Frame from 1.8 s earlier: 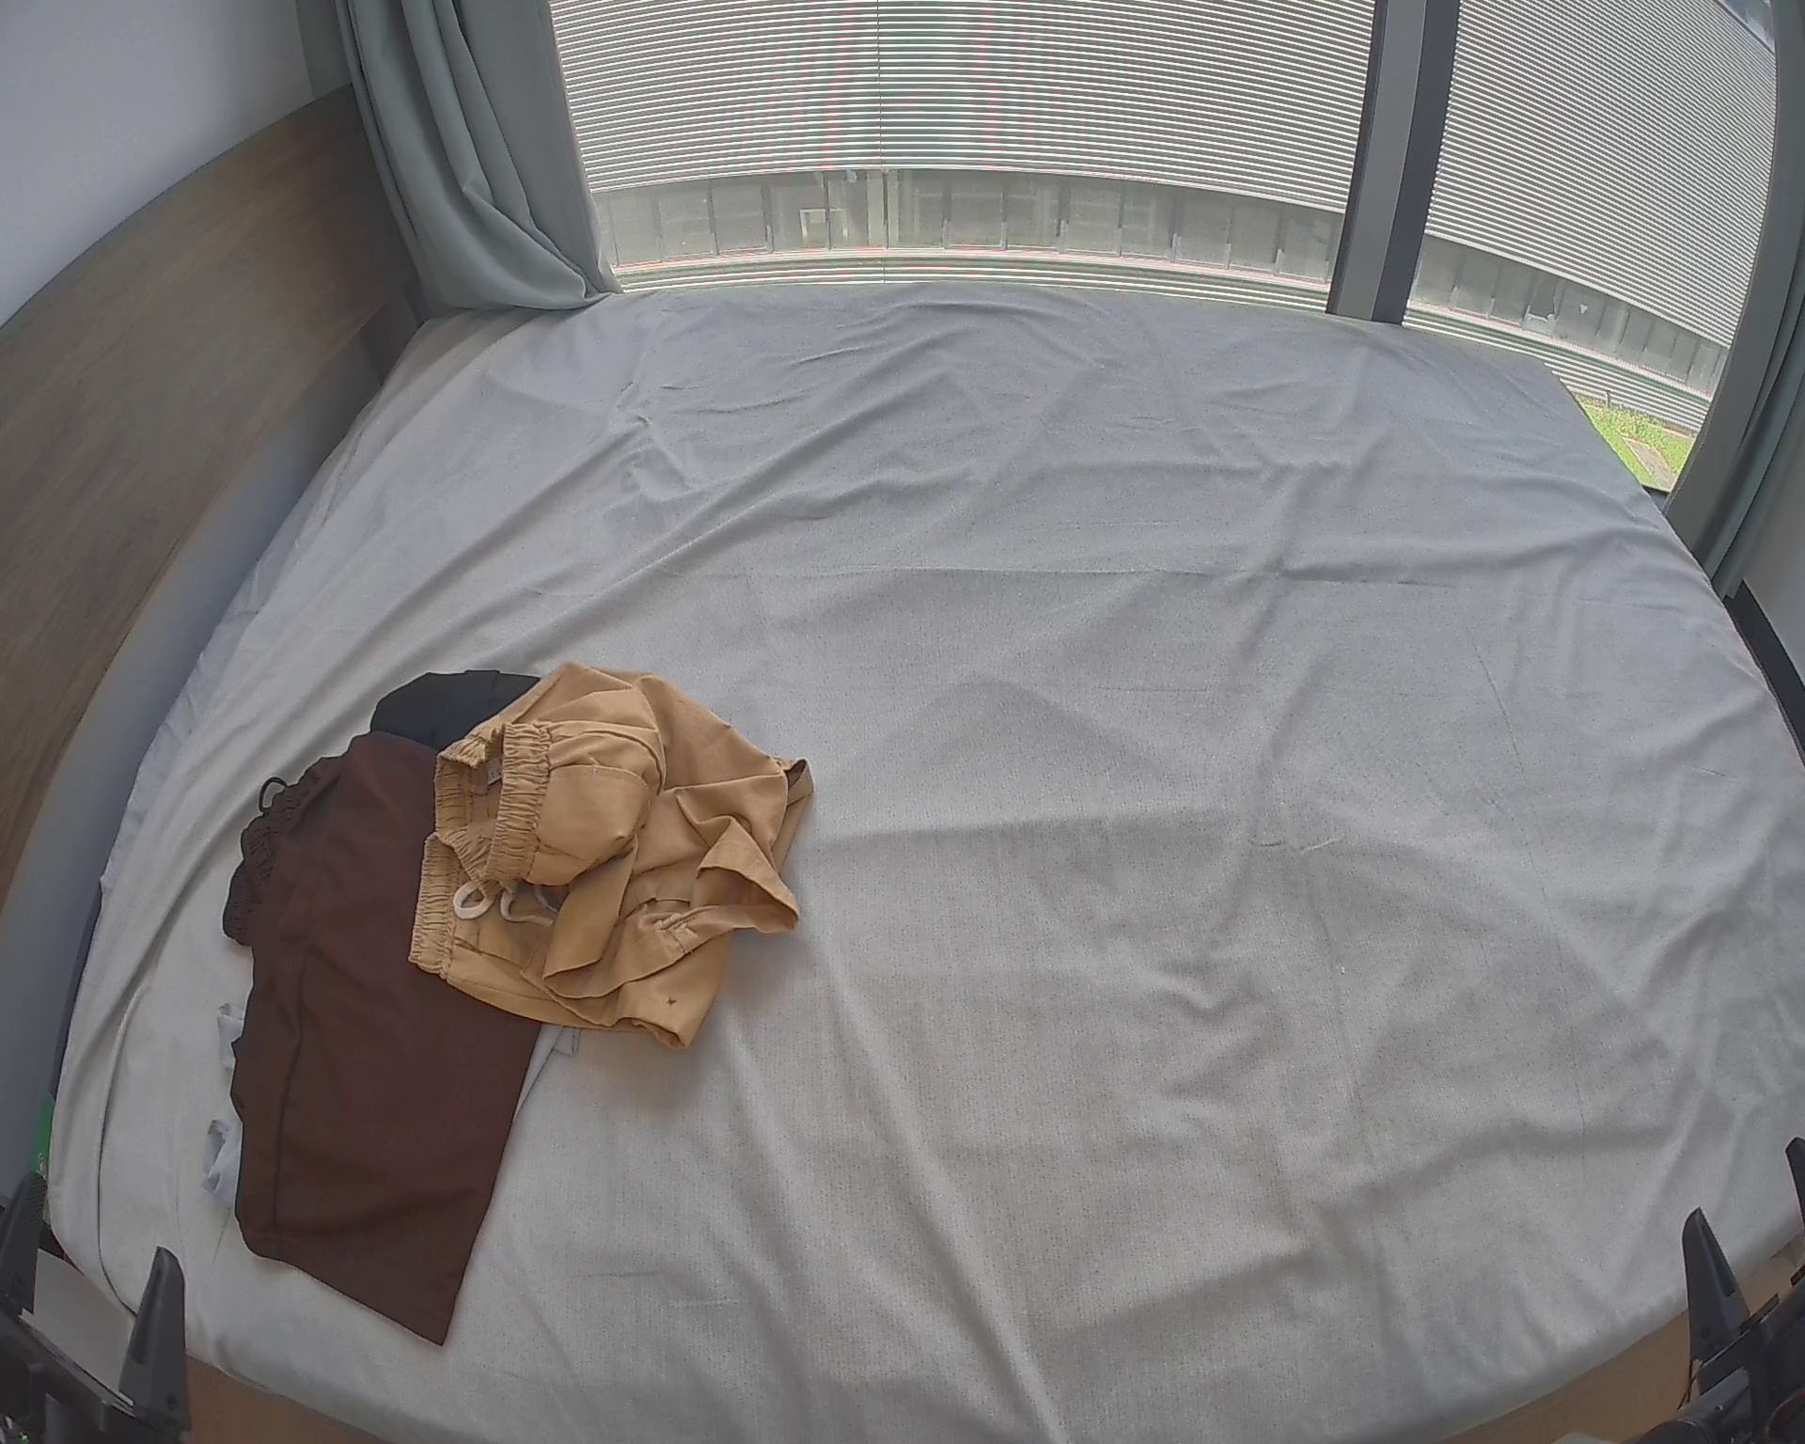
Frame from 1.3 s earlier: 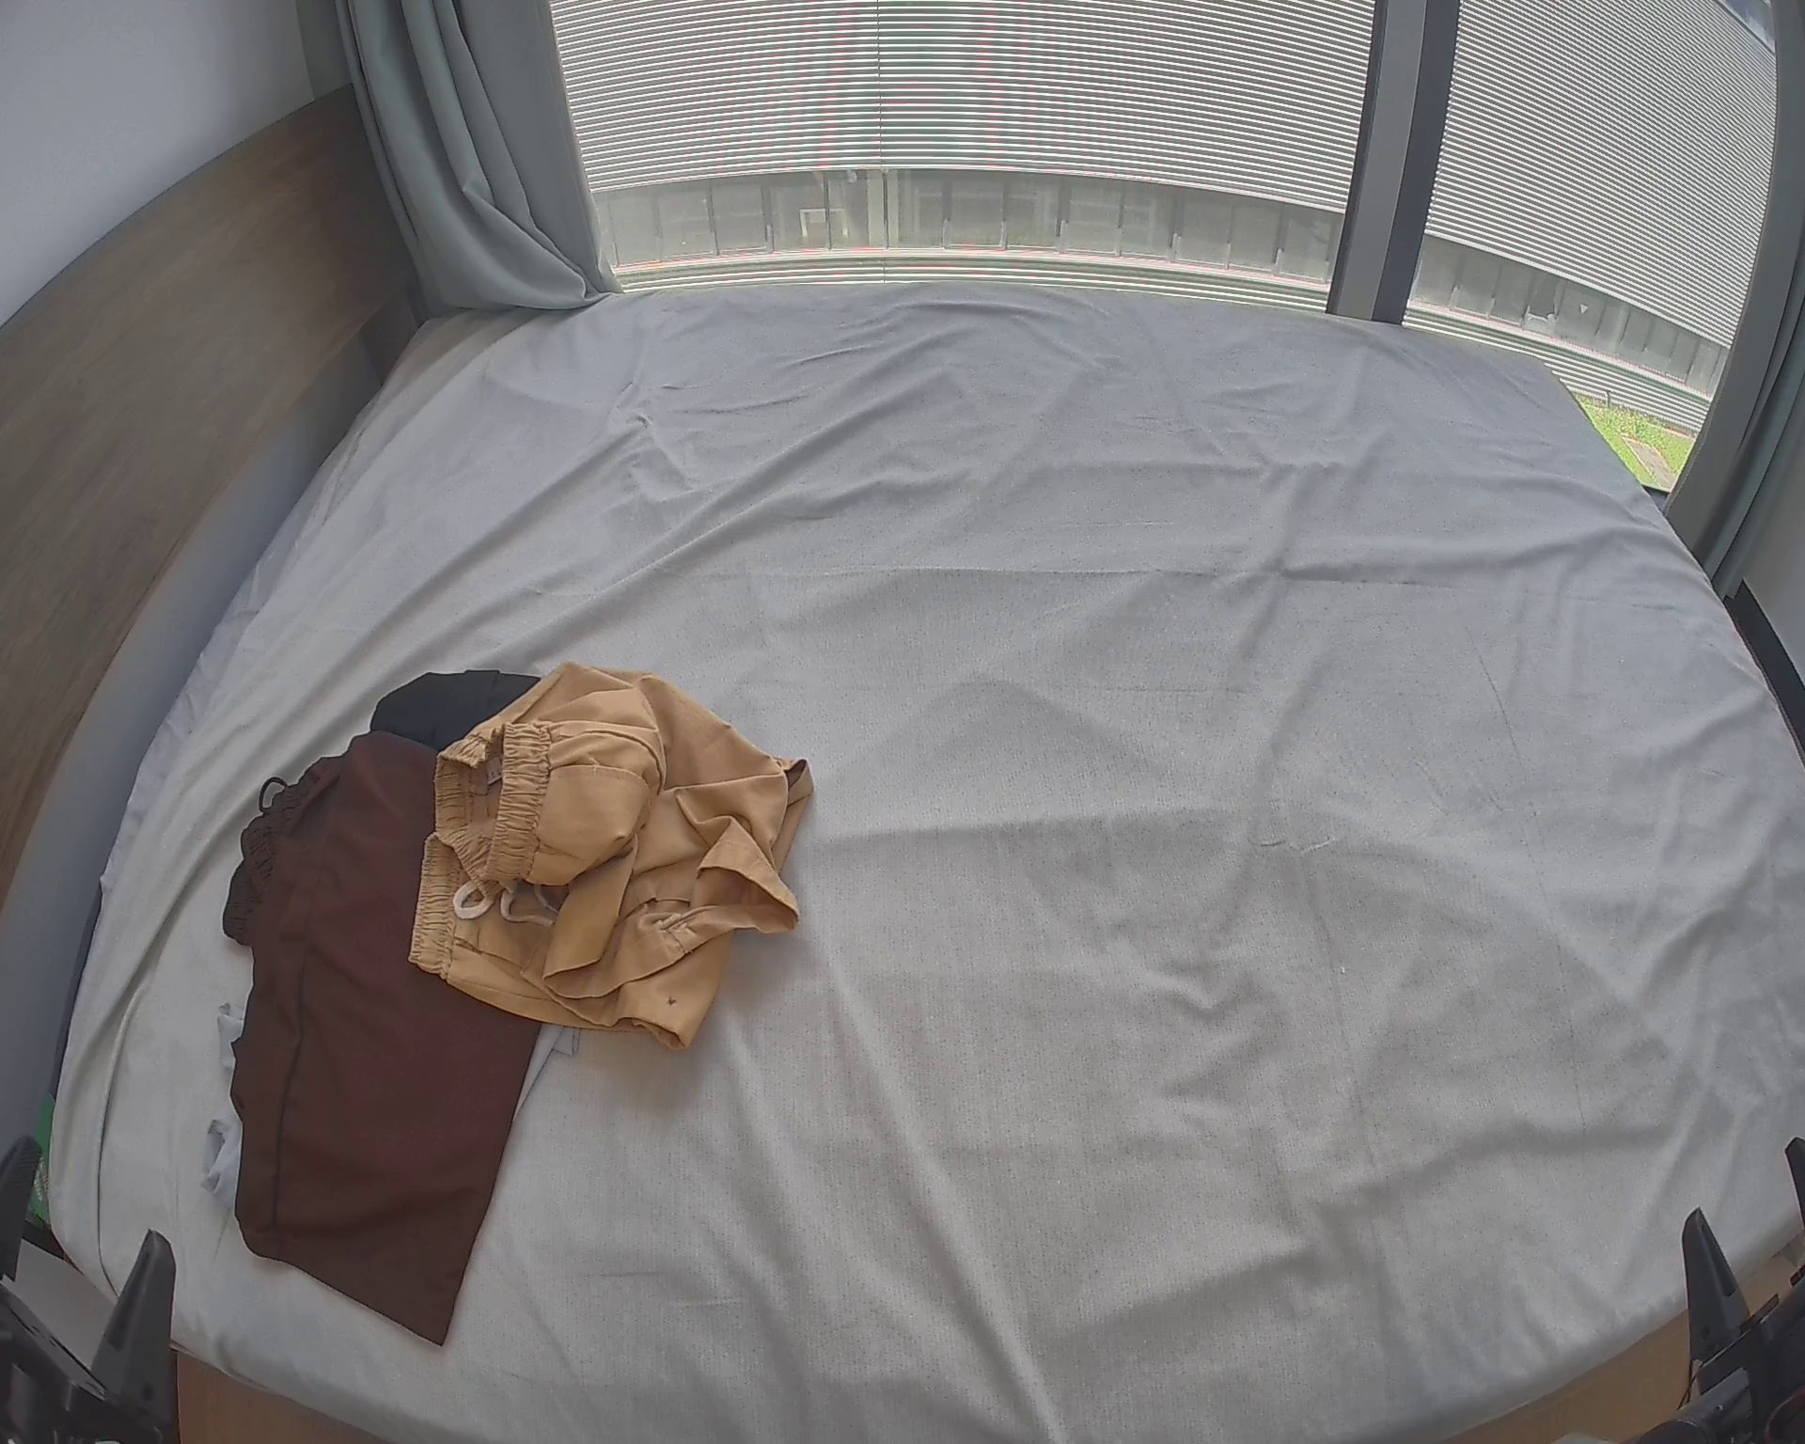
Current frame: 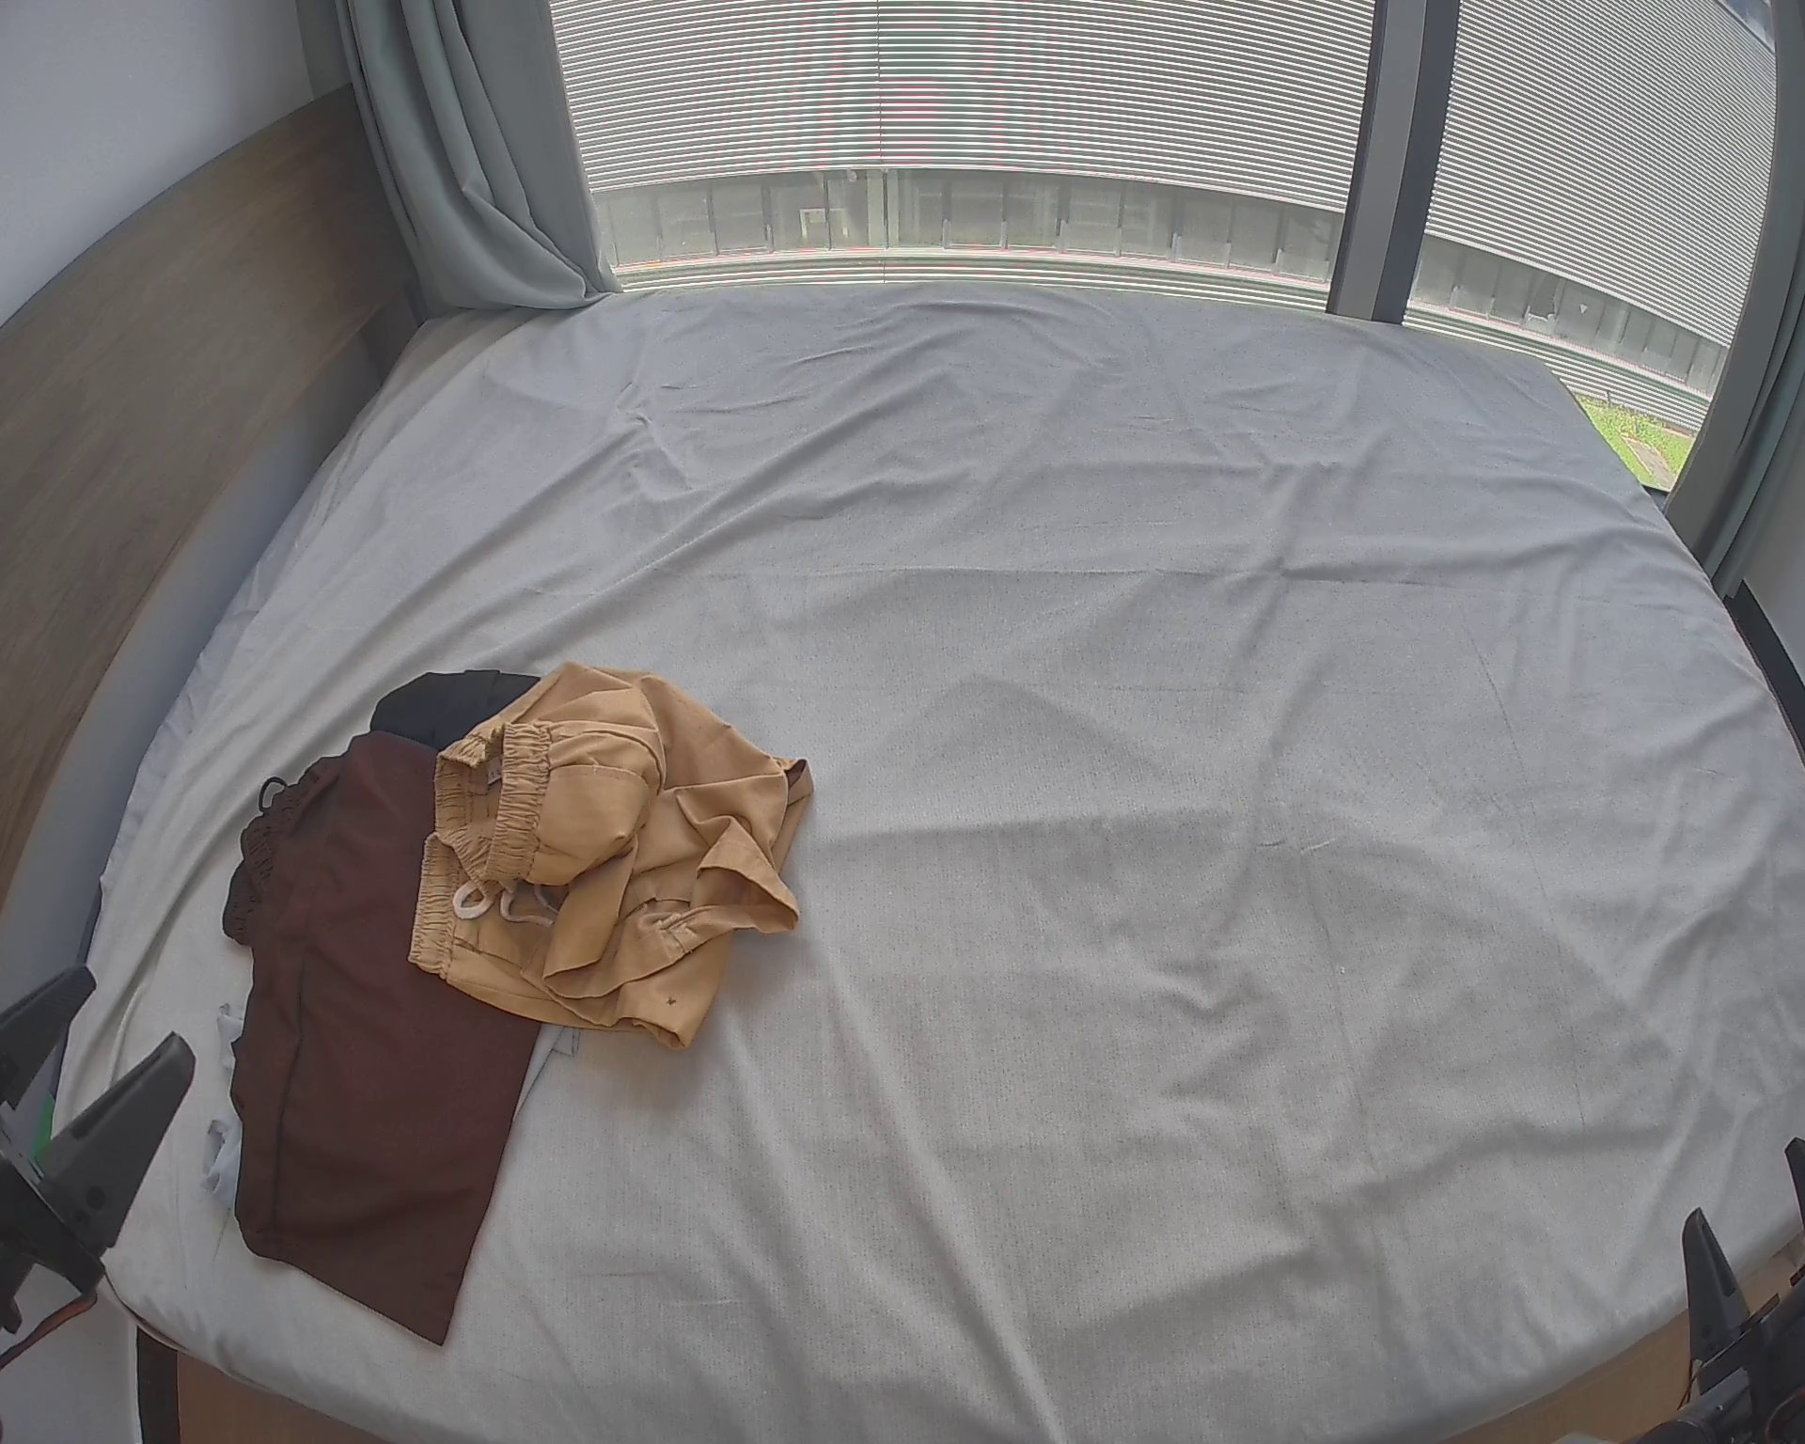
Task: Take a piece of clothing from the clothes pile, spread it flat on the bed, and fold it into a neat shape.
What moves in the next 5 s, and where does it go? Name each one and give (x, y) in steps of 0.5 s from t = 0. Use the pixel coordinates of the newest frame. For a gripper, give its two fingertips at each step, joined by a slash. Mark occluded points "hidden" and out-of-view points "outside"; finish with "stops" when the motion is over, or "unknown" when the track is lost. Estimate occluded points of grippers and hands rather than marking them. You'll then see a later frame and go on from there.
robot's left gripper: (91, 977)/(181, 1047) (170, 918)/(250, 976) (254, 844)/(327, 870) (311, 801)/(386, 807) (338, 762)/(412, 751) (372, 755)/(444, 739) (403, 747)/(476, 728) (441, 760)/(514, 741) (479, 772)/(552, 755) (530, 768)/(602, 743) (559, 758)/(619, 737)

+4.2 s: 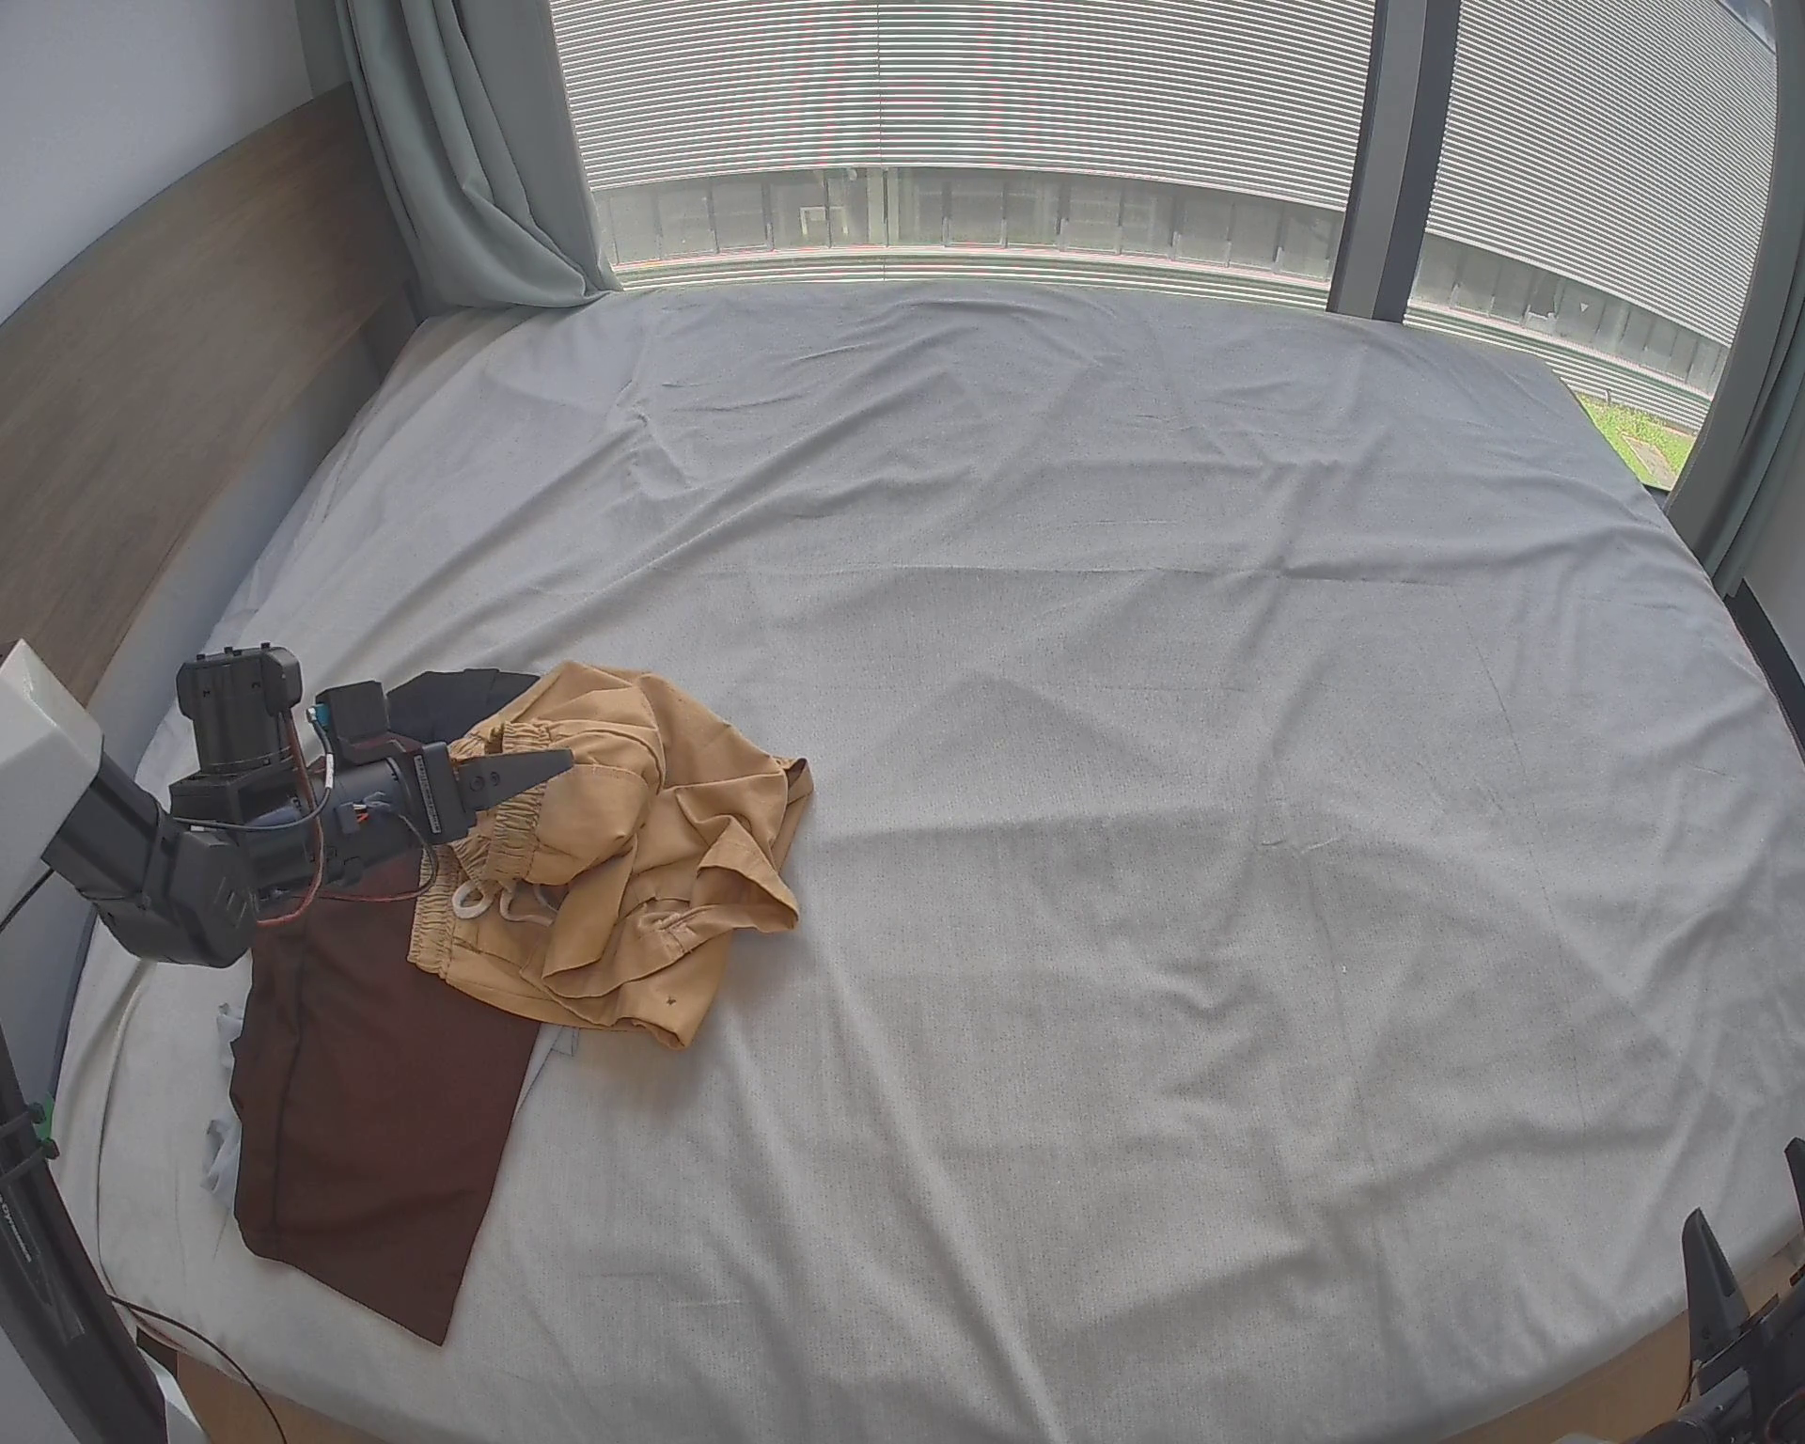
tan drawstring shorts: (606, 852) (606, 852) (606, 852) (608, 850) (612, 848) (617, 847) (621, 846) (630, 844) (657, 845) (724, 844) (796, 857)
robot's left gripper: (497, 780)/(570, 763) (549, 766)/(621, 741) (580, 755)/(591, 751) (569, 749)/(572, 747) (535, 718)/(538, 715) (549, 704)/(552, 701) (547, 705)/(550, 702) (597, 668)/(601, 665) (653, 622)/(658, 616) (750, 586)/(755, 579) (835, 614)/(841, 607)

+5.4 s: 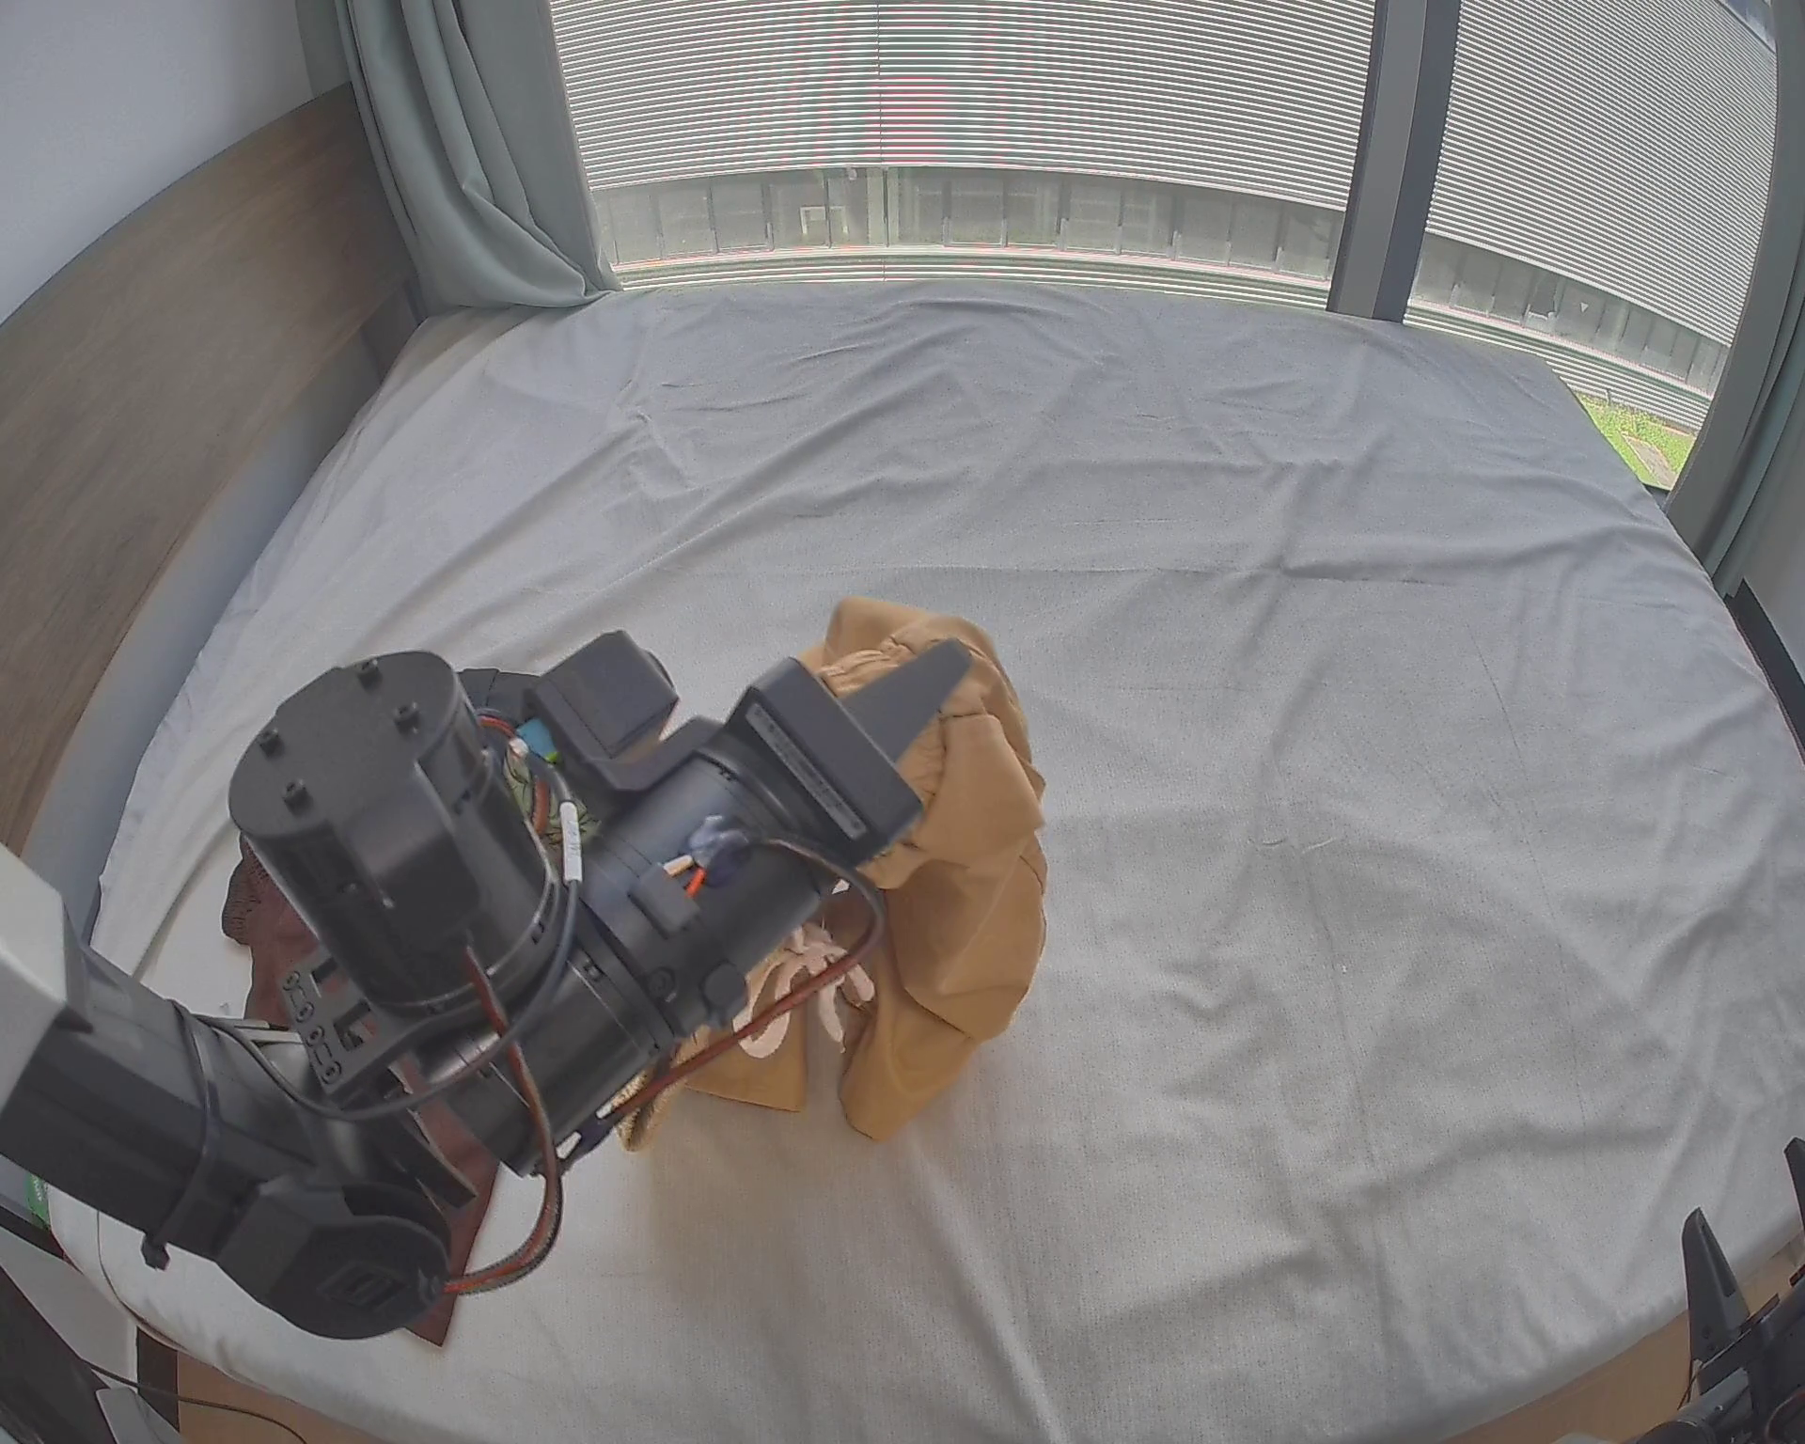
tan drawstring shorts: (846, 874) (952, 921) (1032, 973) (1120, 1008) (1317, 1017) (1395, 947) (1282, 965) (1189, 1013) (1151, 1016) (1134, 1018) (1092, 1014)
robot's left gripper: (960, 672)/(968, 666) (1128, 739)/(1137, 734) (1288, 836)/(1298, 833) (1417, 881)/(1427, 878) (1639, 671)/(1649, 663) (1642, 338)/(1649, 323) (1412, 591)/(1420, 582) (1254, 725)/(1261, 718) (1084, 737)/(1089, 731) (1013, 752)/(1019, 748) (887, 803)/(893, 803)

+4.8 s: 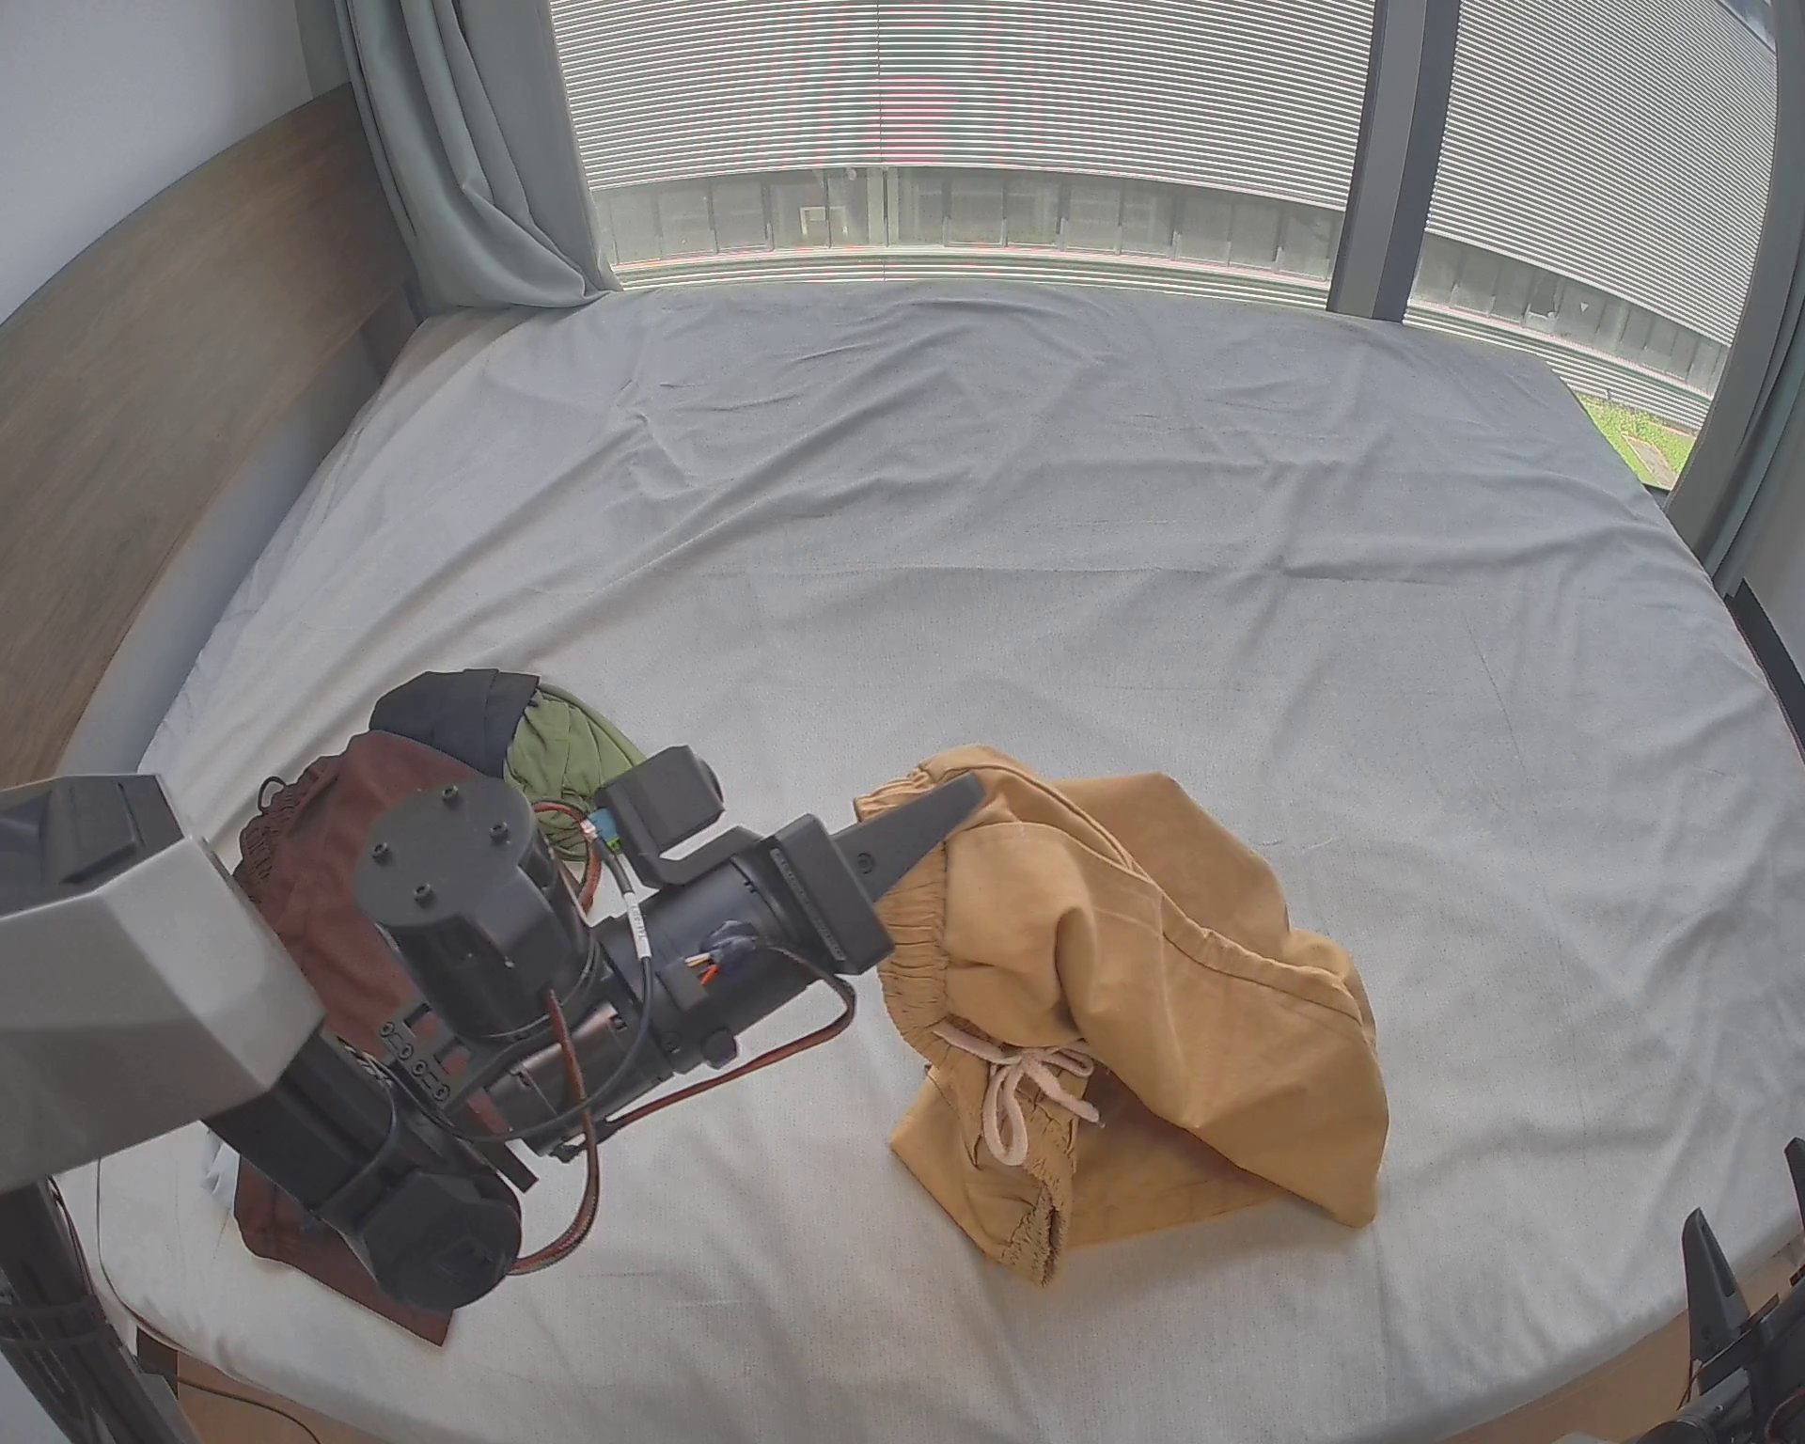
tan drawstring shorts: (1123, 1018) (1046, 1007) (1027, 1017) (1007, 1026) (996, 1031) stops
robot's left gripper: (961, 792)/(967, 790) (778, 805)/(783, 806) (691, 856)/(696, 857) (690, 876)/(695, 877) (697, 886)/(702, 887) (690, 870)/(695, 871) (685, 874)/(690, 875) (690, 896)/(695, 897) stops
robot's right gripper: (1696, 1212)/(1791, 1143) (1696, 1212)/(1792, 1143) (1696, 1212)/(1792, 1143) (1696, 1213)/(1792, 1143) (1779, 1129)/outside (1733, 942)/(1794, 882) (1566, 752)/(1631, 715) (1457, 790)/(1528, 774) (1364, 859)/(1446, 844) (1325, 904)/(1403, 909) (1290, 943)/(1366, 950)

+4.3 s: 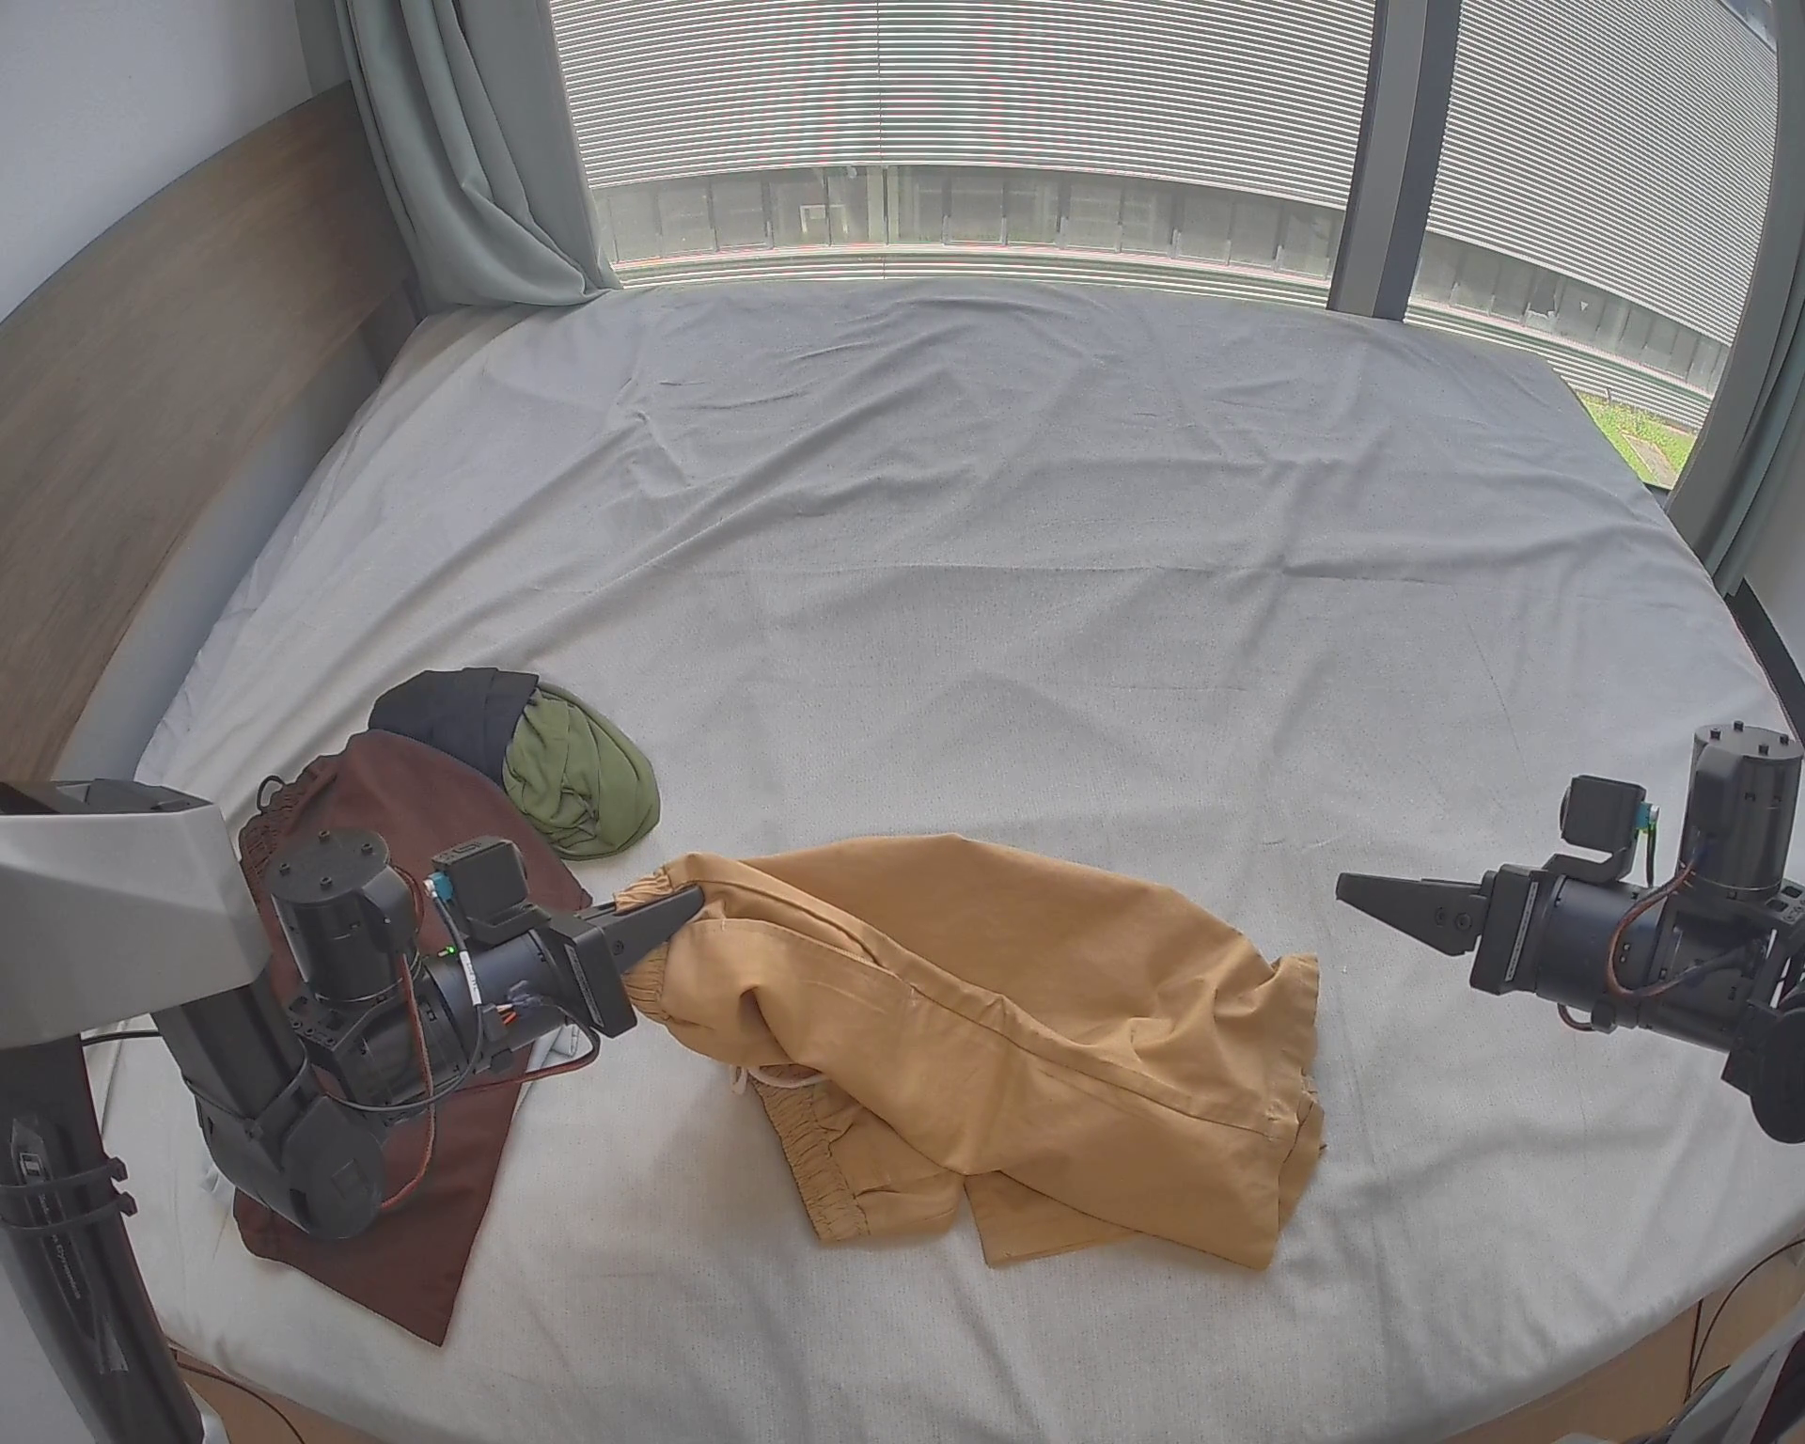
robot's right gripper: (1342, 879)/(1422, 882) (1300, 928)/(1376, 931) (1274, 958)/(1351, 968) (1252, 1036)/(1331, 1044) (1230, 1107)/(1309, 1114) (1191, 1097)/(1264, 1108) (1194, 1120)/(1261, 1124) (1240, 1126)/(1243, 1127) (1296, 1017)/(1298, 1017) (1311, 987)/(1330, 993) (1285, 1047)/(1328, 1055)

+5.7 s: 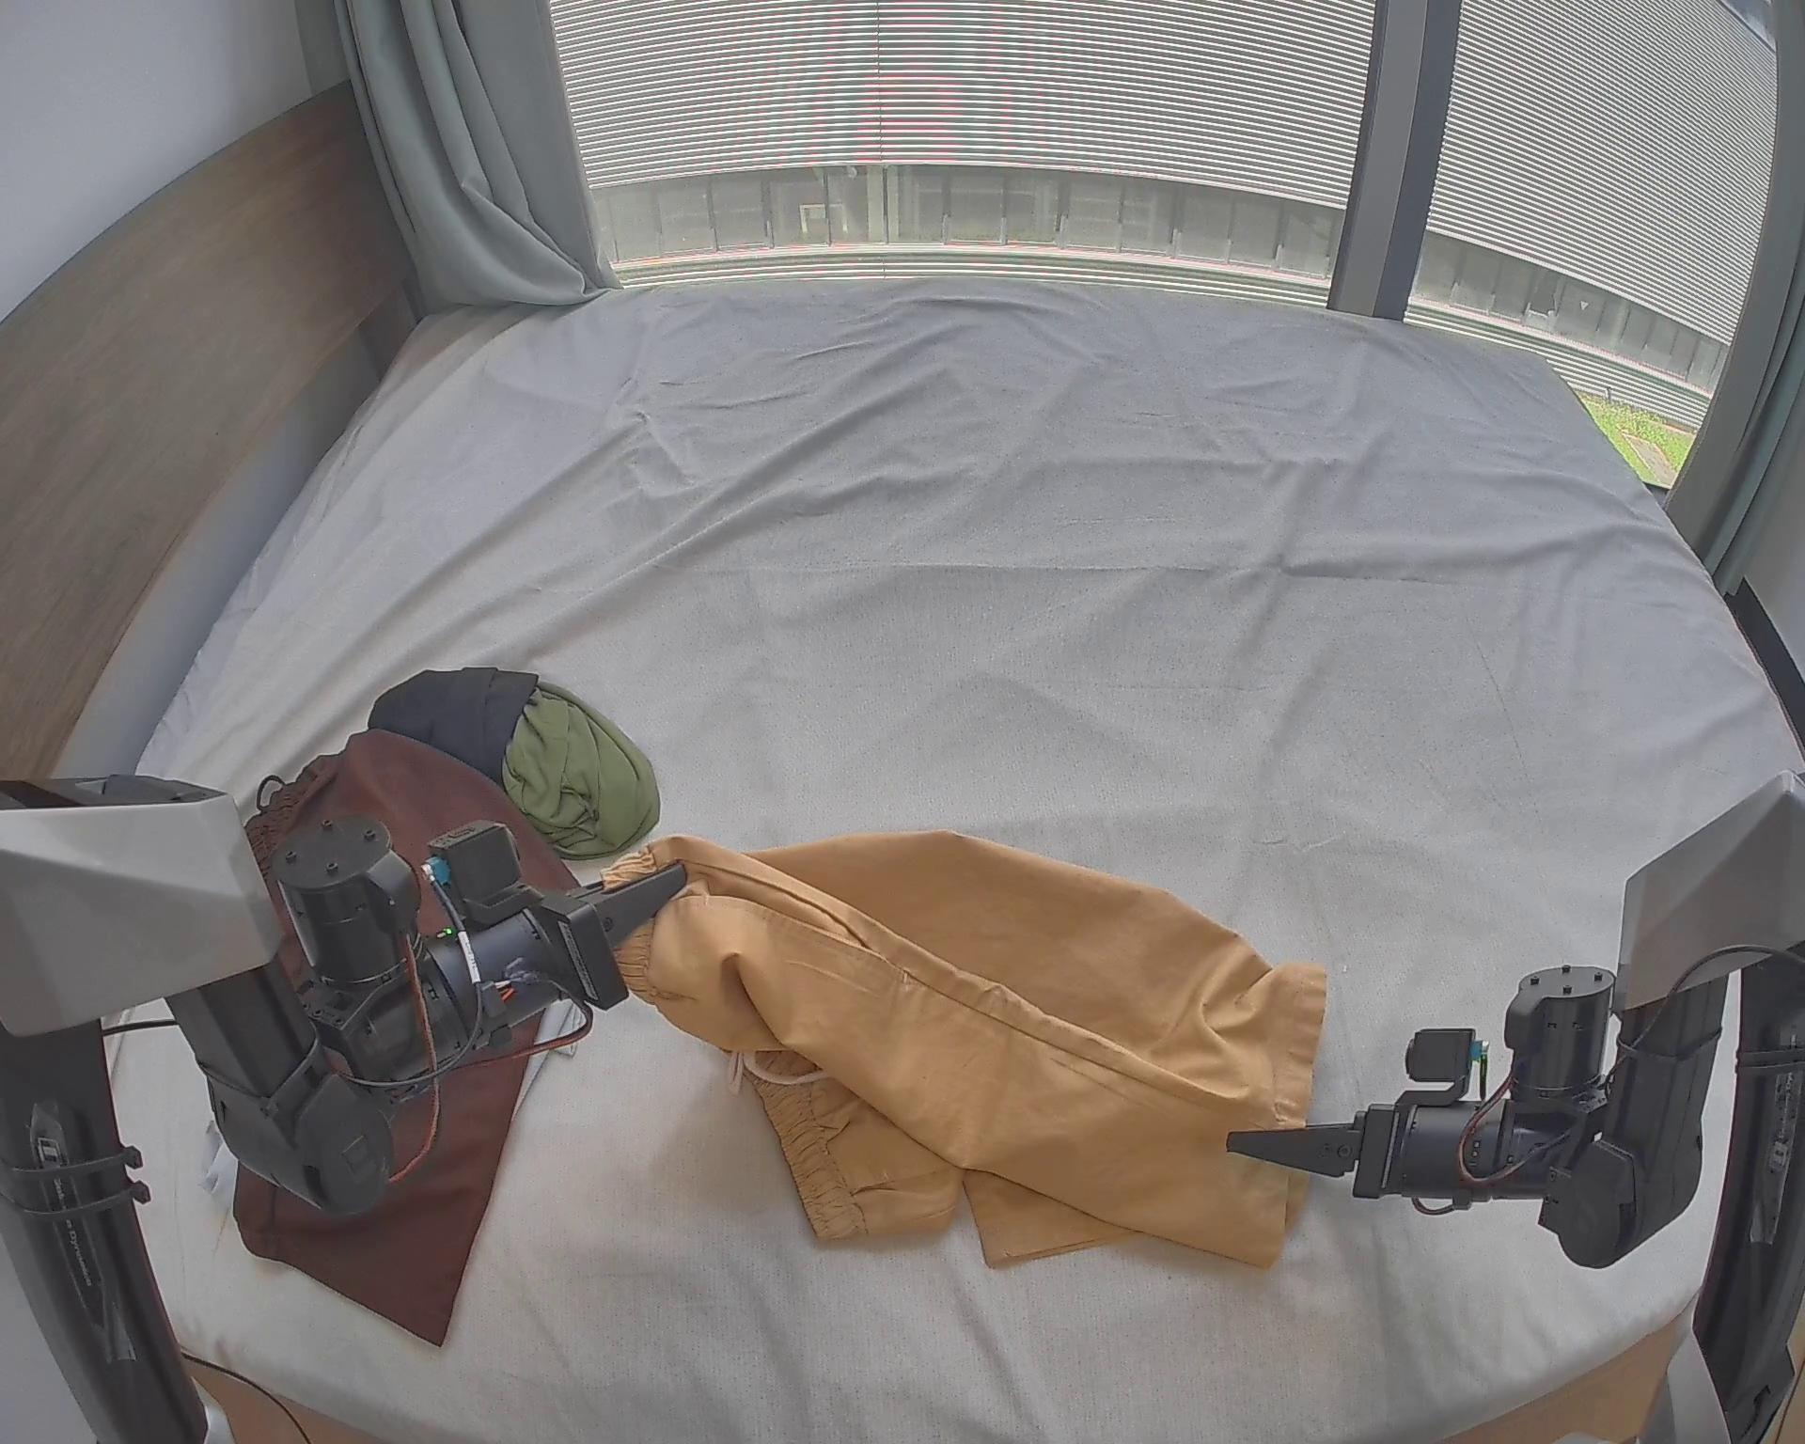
tan drawstring shorts: (990, 1032) (991, 1032) (993, 1032) (993, 1032) (993, 1032) (993, 1032) (993, 1035) (991, 1033) (988, 1028) (977, 1005) (965, 965)
robot's left gripper: (677, 875)/(682, 877) (677, 876)/(683, 877) (678, 876)/(683, 877) (678, 876)/(683, 877) (679, 878)/(684, 879) (681, 882)/(686, 883) (679, 879)/(685, 881) (680, 879)/(685, 880) (682, 873)/(687, 874) (678, 810)/(684, 811) (647, 708)/(653, 709)
robot's right gripper: (1232, 1138)/(1280, 1133) (1233, 1137)/(1279, 1123) (1232, 1137)/(1275, 1119) (1184, 1149)/(1229, 1125) (1237, 1128)/(1255, 1091) (1273, 1121)/(1276, 1083) (1222, 1158)/(1231, 1118) (1229, 1131)/(1231, 1124) (1244, 1098)/(1244, 1096) (1267, 1044)/(1267, 1042) (1308, 954)/(1308, 952)

